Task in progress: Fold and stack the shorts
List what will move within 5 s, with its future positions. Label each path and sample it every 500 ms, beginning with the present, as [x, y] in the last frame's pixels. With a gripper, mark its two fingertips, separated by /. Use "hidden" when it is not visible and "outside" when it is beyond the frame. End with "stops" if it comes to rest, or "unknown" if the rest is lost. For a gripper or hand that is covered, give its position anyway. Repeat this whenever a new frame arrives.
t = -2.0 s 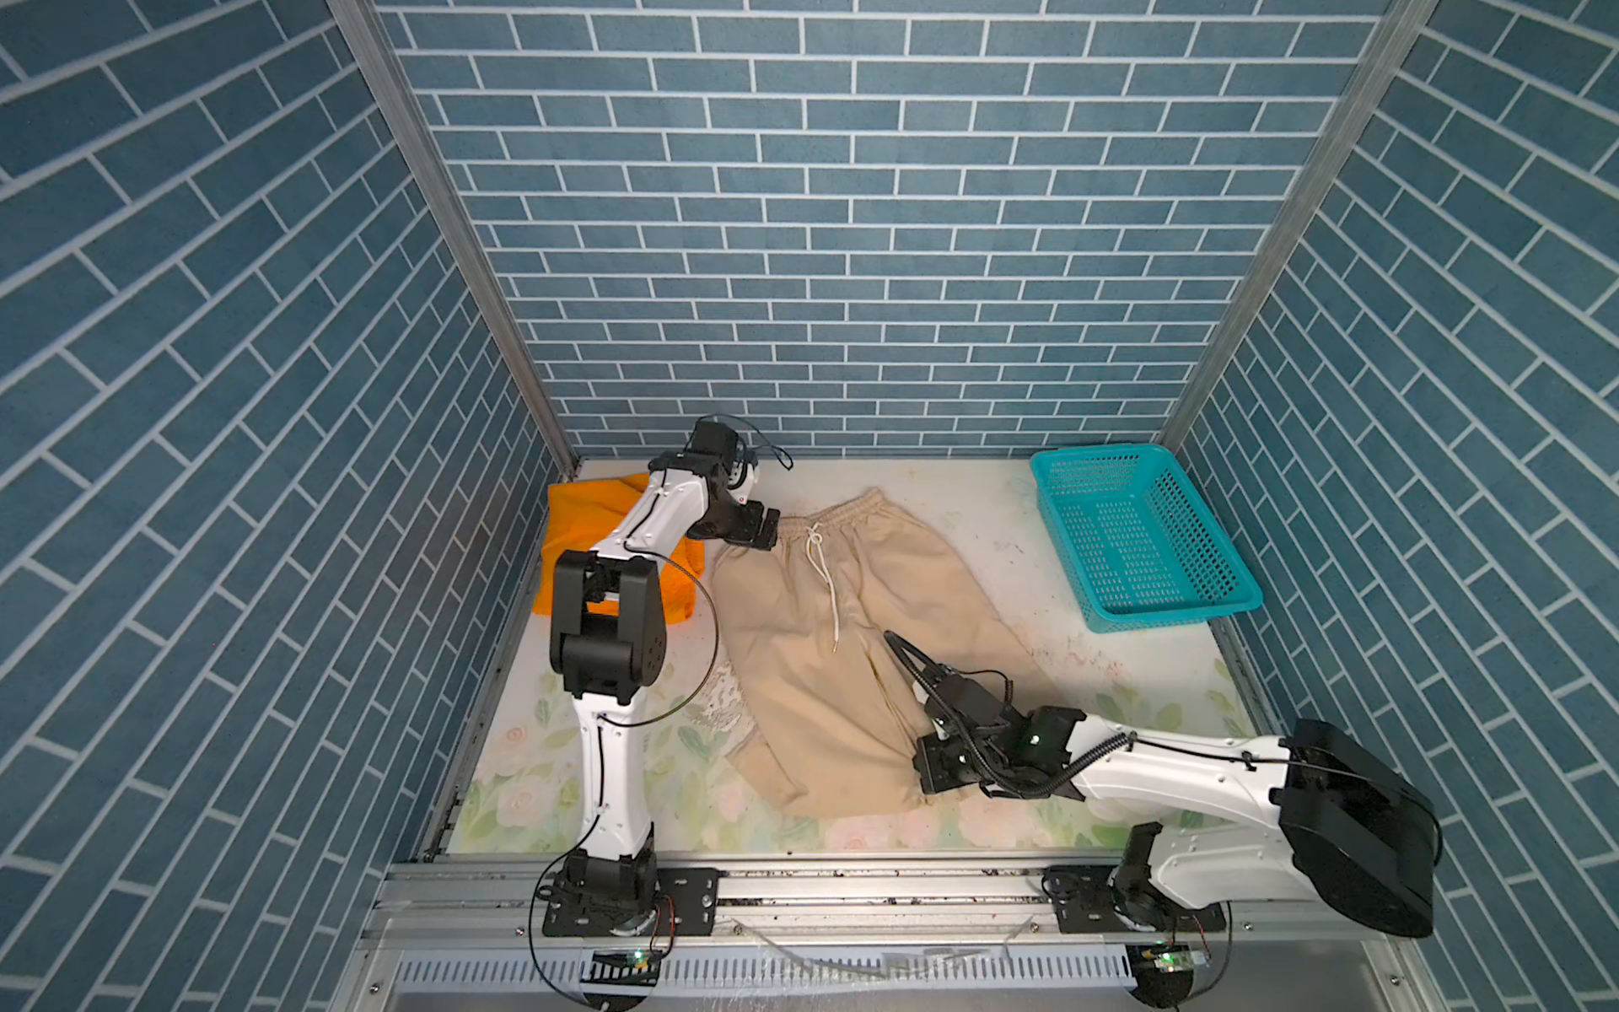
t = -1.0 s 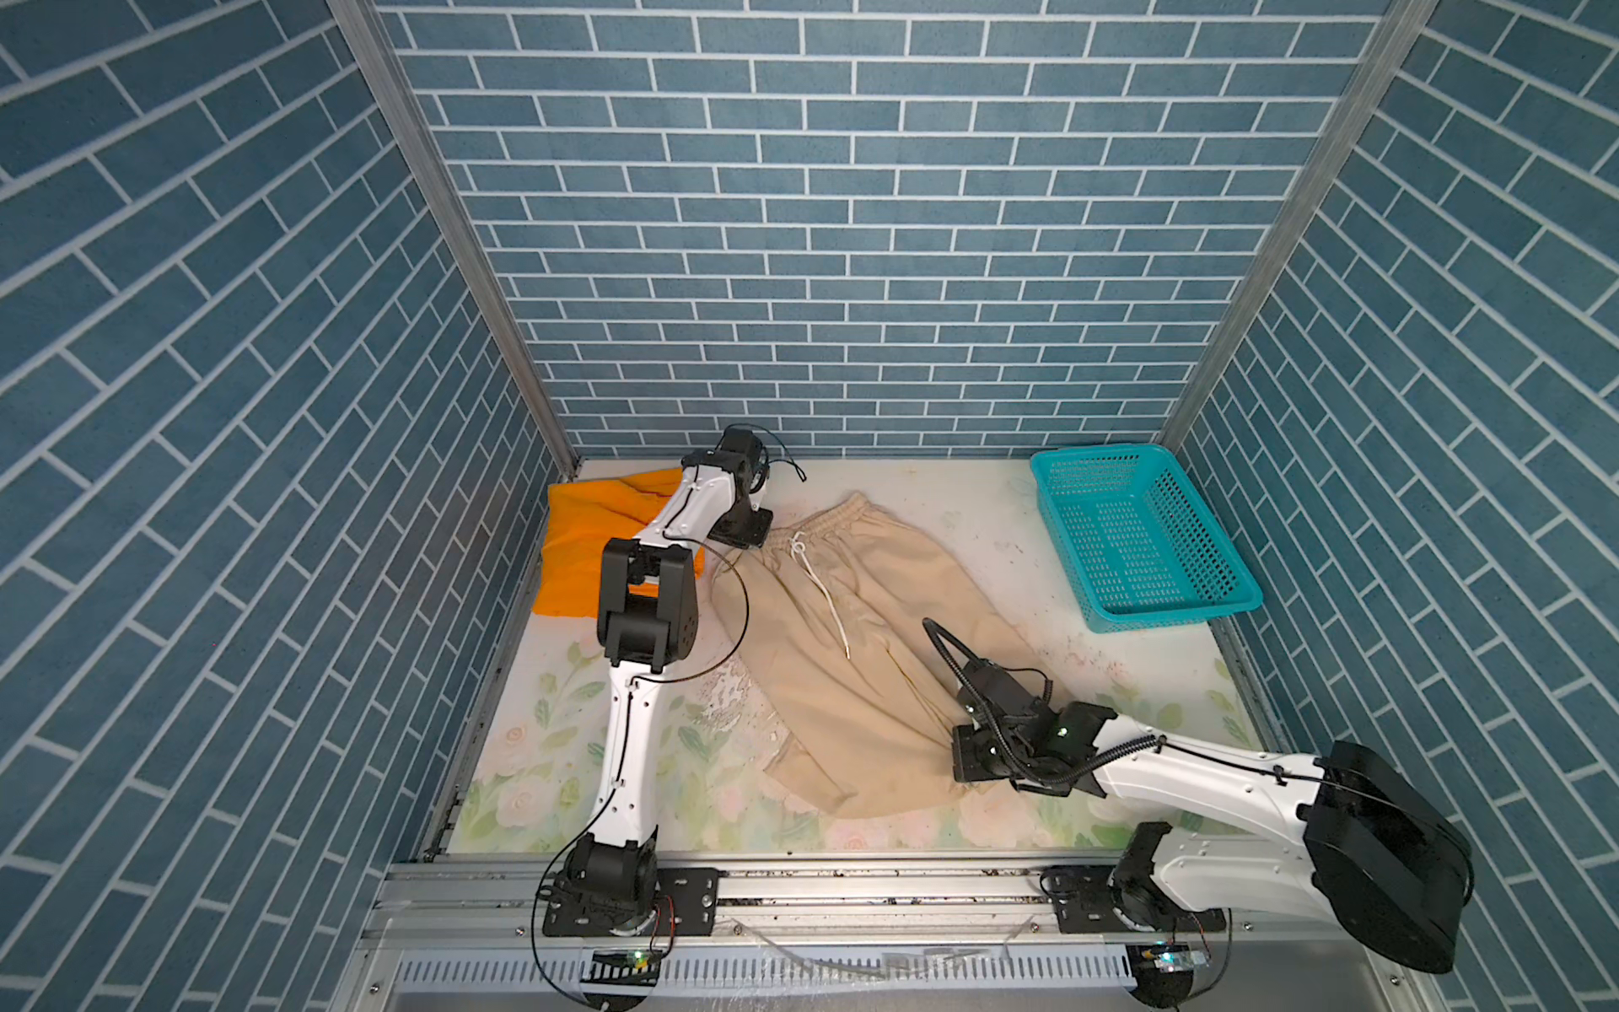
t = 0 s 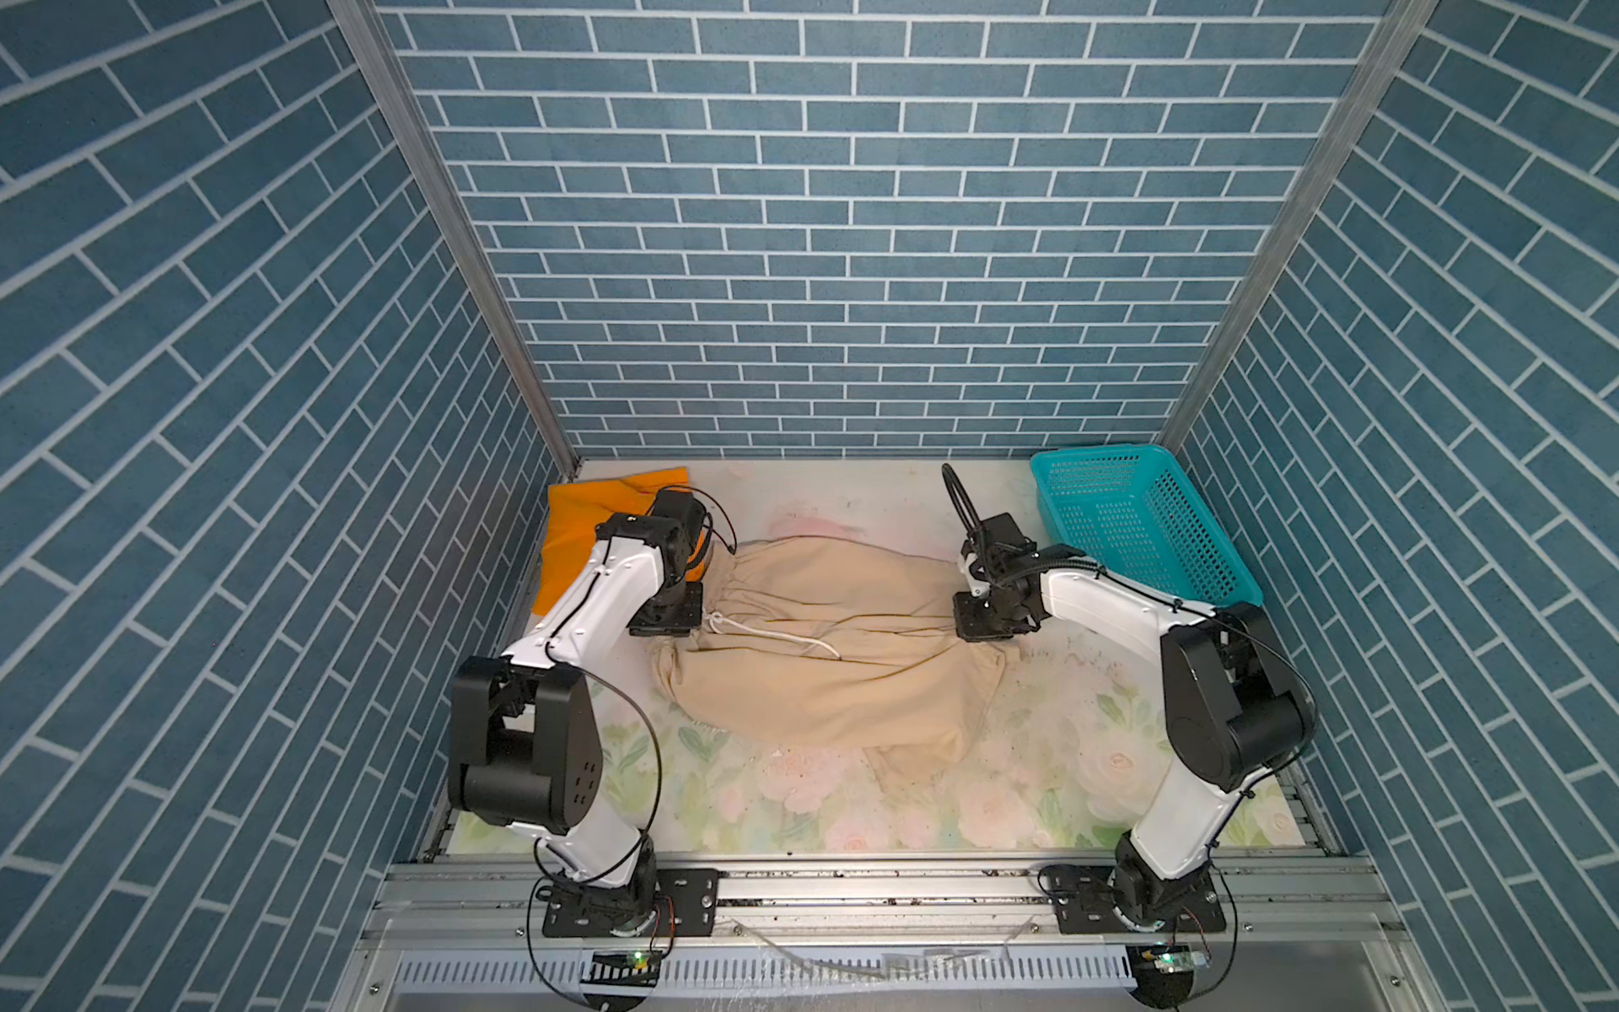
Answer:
beige drawstring shorts: [842, 645] [842, 645] [842, 645] [842, 645] [842, 645] [842, 645] [842, 645] [844, 646] [850, 653] [860, 676] [860, 676]
robot's left gripper: [651, 631]/[673, 631] [664, 579]/[724, 577] [677, 591]/[735, 585] [678, 658]/[737, 638] [686, 685]/[743, 662] [693, 693]/[748, 669] [690, 696]/[747, 671] [688, 700]/[745, 676] [684, 703]/[742, 680] [681, 682]/[740, 660] [680, 570]/[740, 561]
robot's right gripper: [957, 632]/[971, 631] [993, 700]/[1016, 703] [927, 796]/[960, 797] [877, 765]/[917, 767] [877, 799]/[912, 790] [908, 796]/[909, 796] [868, 787]/[896, 774] [890, 795]/[909, 784] [980, 773]/[982, 772] [985, 752]/[1033, 744] [1014, 704]/[1061, 715]

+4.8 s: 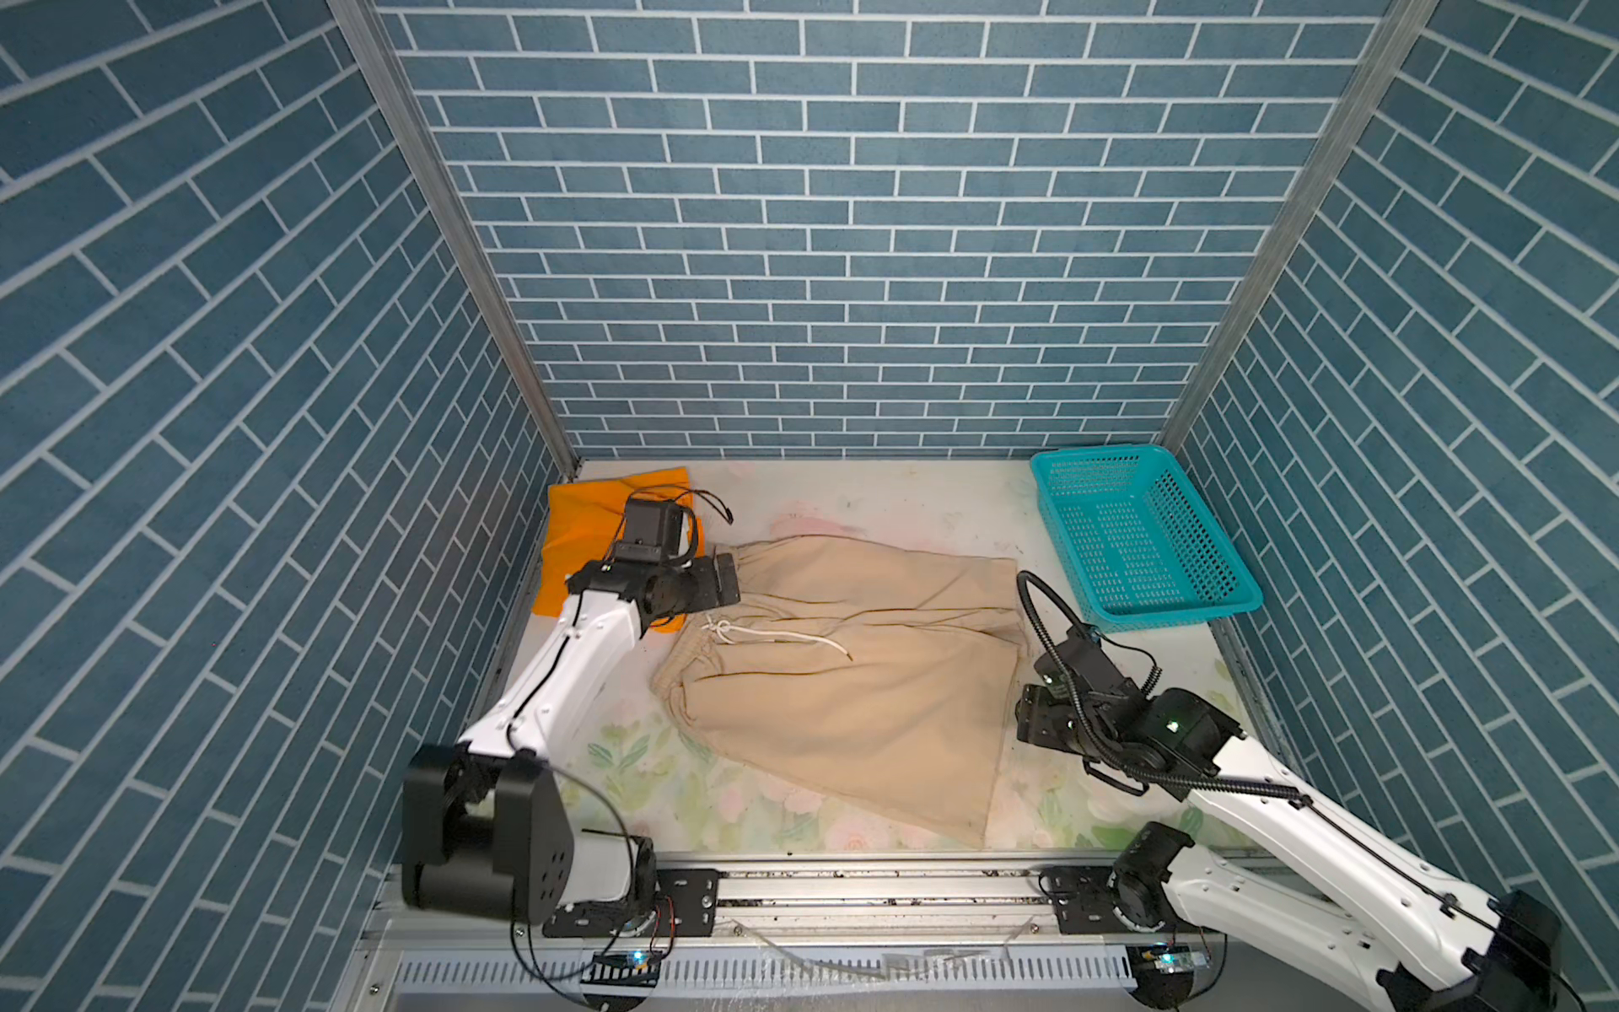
beige drawstring shorts: [860, 676] [860, 676] [860, 676] [850, 648] [852, 643] [853, 643] [853, 643] [856, 640] [861, 636] stops
robot's left gripper: [672, 595]/[734, 580] [695, 557]/[750, 555] [713, 563]/[746, 563] [731, 543]/[733, 543] [684, 521]/[743, 513] [628, 645]/[688, 615] [636, 695]/[681, 654] [643, 686]/[680, 652] [673, 670]/[674, 669] [667, 642]/[669, 640] [653, 687]/[656, 685]
robot's right gripper: [1017, 710]/[1066, 719] [1005, 687]/[1047, 702] [988, 666]/[1016, 678] [990, 626]/[1005, 632] [999, 600]/[1033, 611] [991, 749]/[1025, 758] [971, 776]/[1000, 784] [977, 769]/[978, 769] [986, 766]/[988, 767] [1022, 723]/[1023, 723] [1069, 681]/[1070, 681]

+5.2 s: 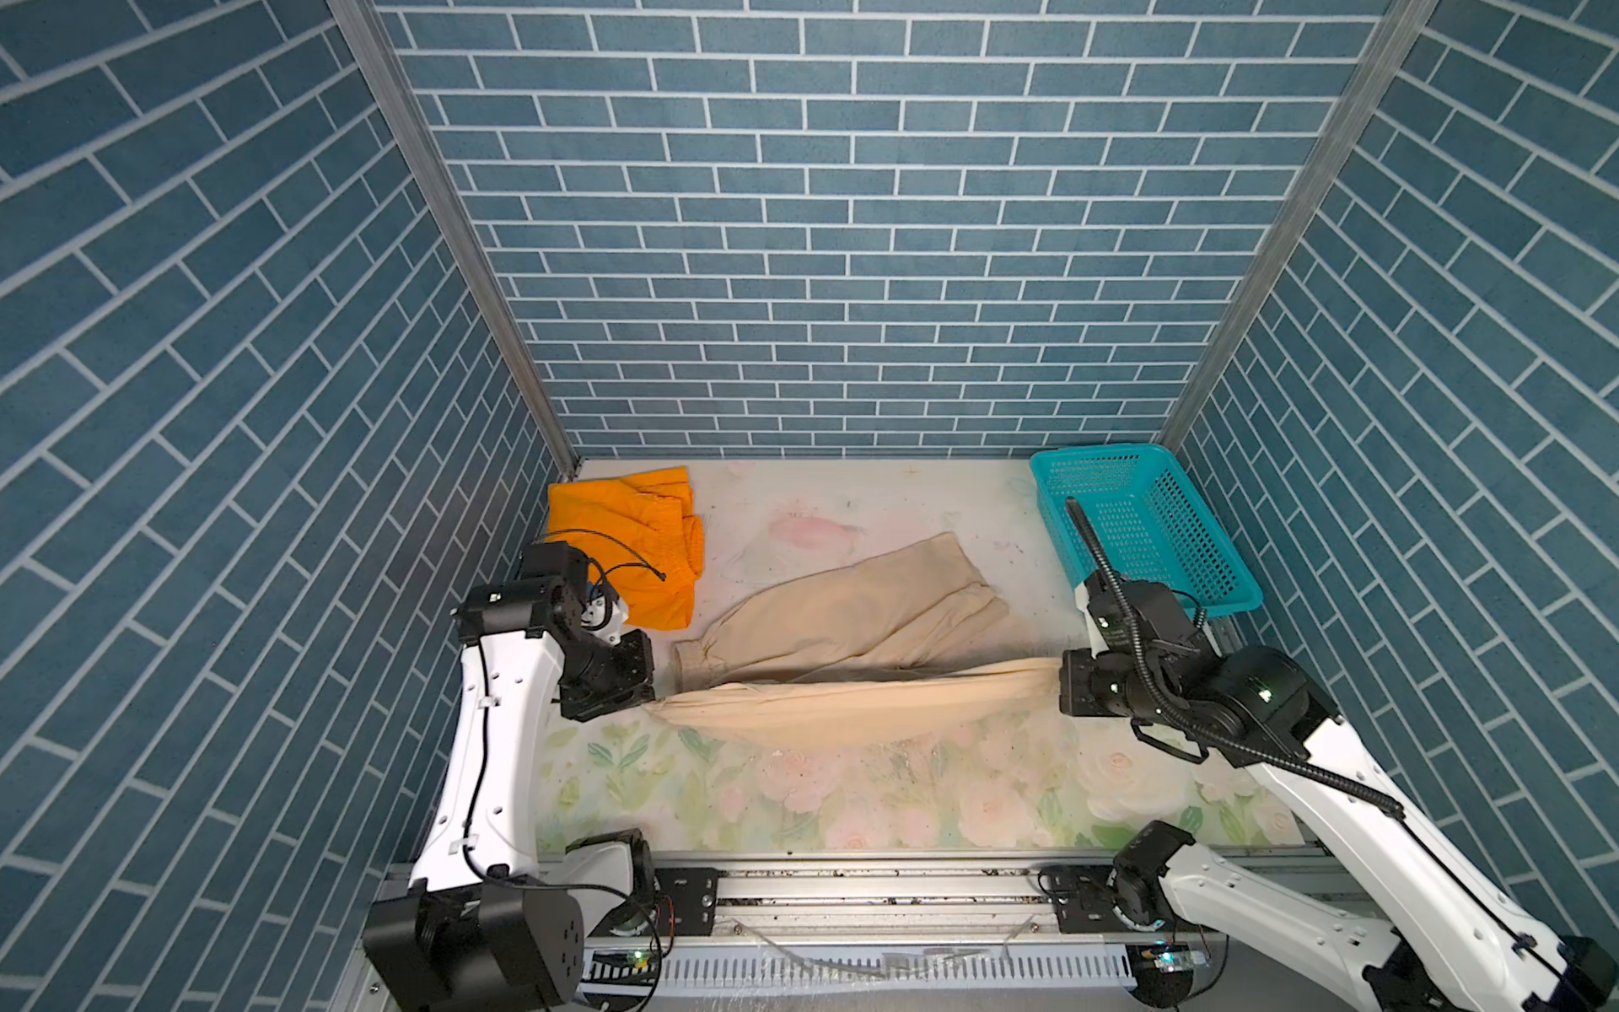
robot's left gripper: [649, 698]/[652, 696] [651, 685]/[654, 684] [659, 661]/[661, 660] [686, 644]/[689, 643] [685, 647]/[688, 646] [674, 657]/[677, 656] [649, 660]/[667, 656] [635, 633]/[680, 621] [664, 643]/[707, 630] [681, 642]/[720, 629] [693, 645]/[707, 640]
robot's right gripper: [1064, 674]/[1066, 674] [1026, 624]/[1027, 624] [1009, 595]/[1011, 595] [1010, 583]/[1011, 583] [1013, 574]/[1014, 574] [1008, 574]/[1009, 574] [997, 554]/[998, 554] [963, 544]/[987, 543] [992, 588]/[1023, 588] [1001, 649]/[1035, 651] [1001, 646]/[1033, 649]

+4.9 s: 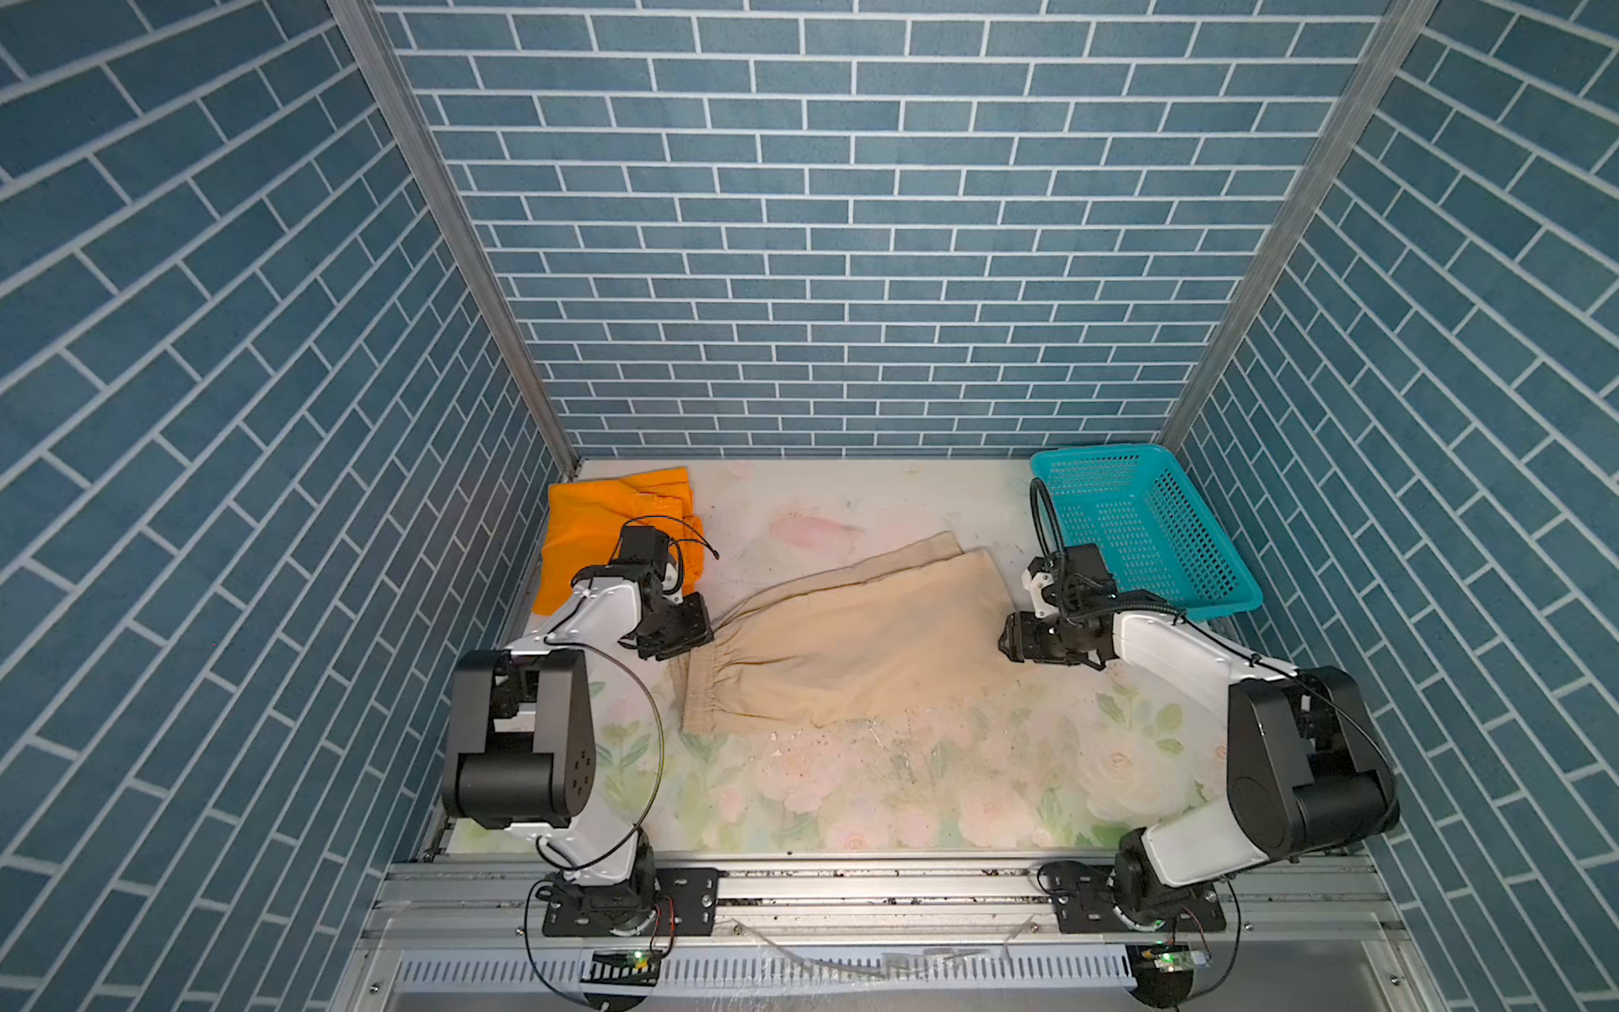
robot's left gripper: [691, 646]/[713, 637] [697, 638]/[699, 637] [690, 647]/[706, 643] [705, 646]/[707, 645] [687, 642]/[689, 641] [667, 667]/[678, 664] [651, 641]/[710, 616] [691, 684]/[743, 657] [688, 682]/[742, 658] [686, 680]/[741, 658] [674, 644]/[733, 623]
robot's right gripper: [1001, 646]/[1034, 648] [999, 653]/[1031, 657] [1001, 644]/[1034, 648] [1003, 646]/[1037, 650] [1003, 655]/[1036, 660] [1002, 645]/[1036, 650] [986, 573]/[1019, 578] [966, 576]/[985, 580] [972, 560]/[973, 560] [965, 538]/[970, 538] [980, 551]/[1012, 553]

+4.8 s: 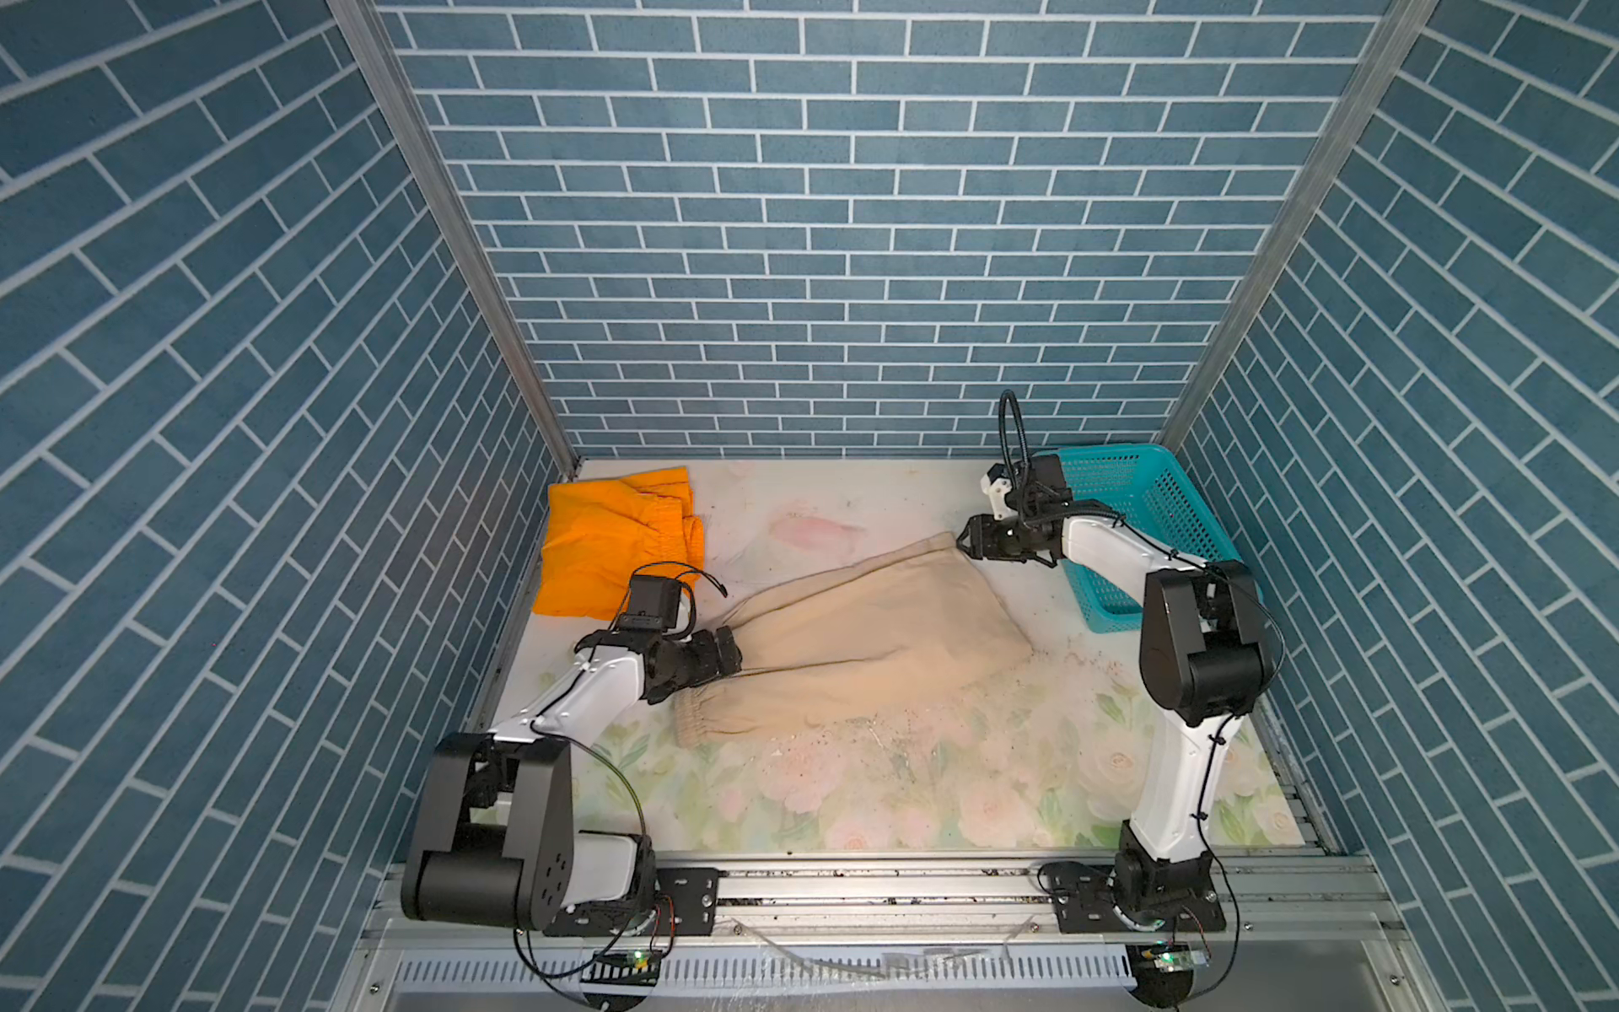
robot's left gripper: [684, 678]/[739, 657] [684, 633]/[741, 613] [707, 659]/[764, 643] [695, 671]/[754, 655] [657, 631]/[722, 612] [575, 666]/[650, 636] [525, 687]/[606, 652] [535, 683]/[608, 646] [558, 674]/[628, 640] [608, 675]/[665, 637] [664, 705]/[700, 656]
robot's right gripper: [958, 543]/[983, 545] [993, 578]/[1026, 584] [978, 676]/[1013, 691] [974, 644]/[1005, 664] [979, 644]/[1020, 650] [786, 721]/[816, 673] [707, 763]/[720, 705] [706, 763]/[714, 707] [712, 723]/[714, 711] [723, 703]/[724, 700] [716, 699]/[717, 697]

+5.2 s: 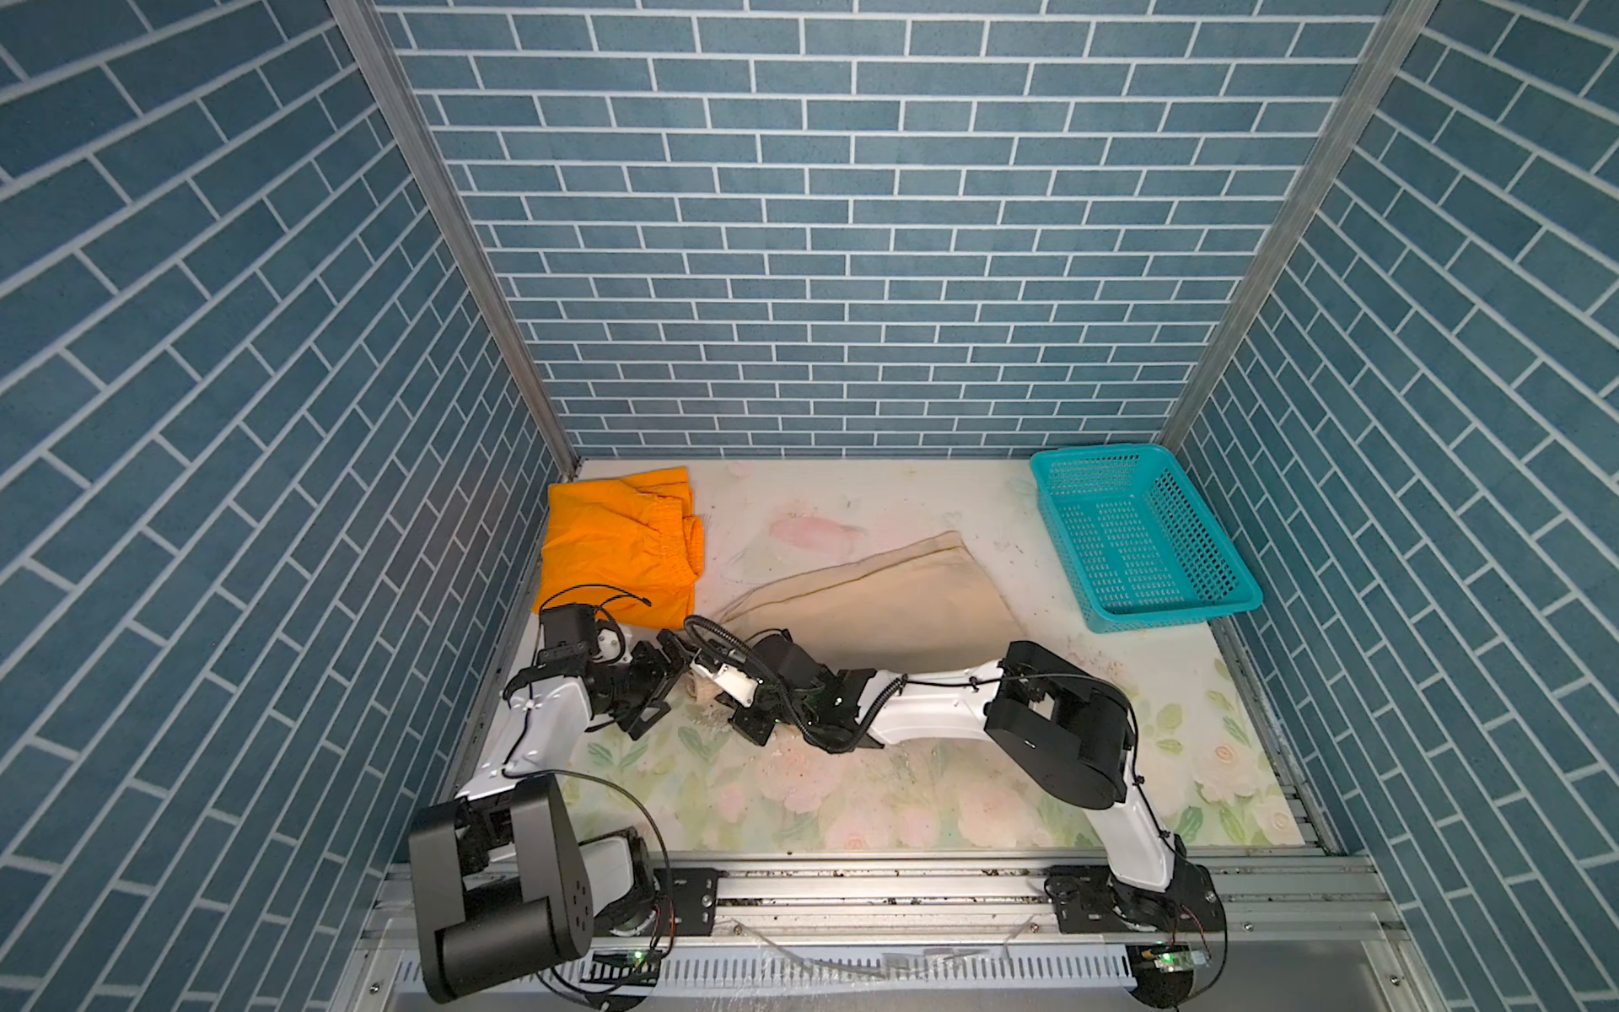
beige drawstring shorts: [868, 640] [868, 640] [849, 642] [826, 647] [822, 650] [822, 651] [817, 655] [818, 656] [826, 658] [836, 661] [847, 663]
robot's left gripper: [670, 704]/[704, 655] [704, 673]/[707, 670] [691, 643]/[695, 640] [680, 615]/[685, 613] [682, 614]/[687, 612] [683, 595]/[688, 593] [684, 585]/[689, 584] [689, 587]/[694, 586] [718, 585]/[723, 585] [767, 575]/[772, 576] [848, 605]/[853, 607]
robot's right gripper: [715, 699]/[716, 697] [712, 704]/[720, 690] [822, 654]/[823, 653] [799, 727]/[799, 727] [793, 712]/[794, 712] [793, 698]/[794, 697] [789, 682]/[789, 682] [759, 608]/[760, 608] [772, 623]/[773, 623] [887, 677]/[889, 676] [935, 713]/[937, 712]

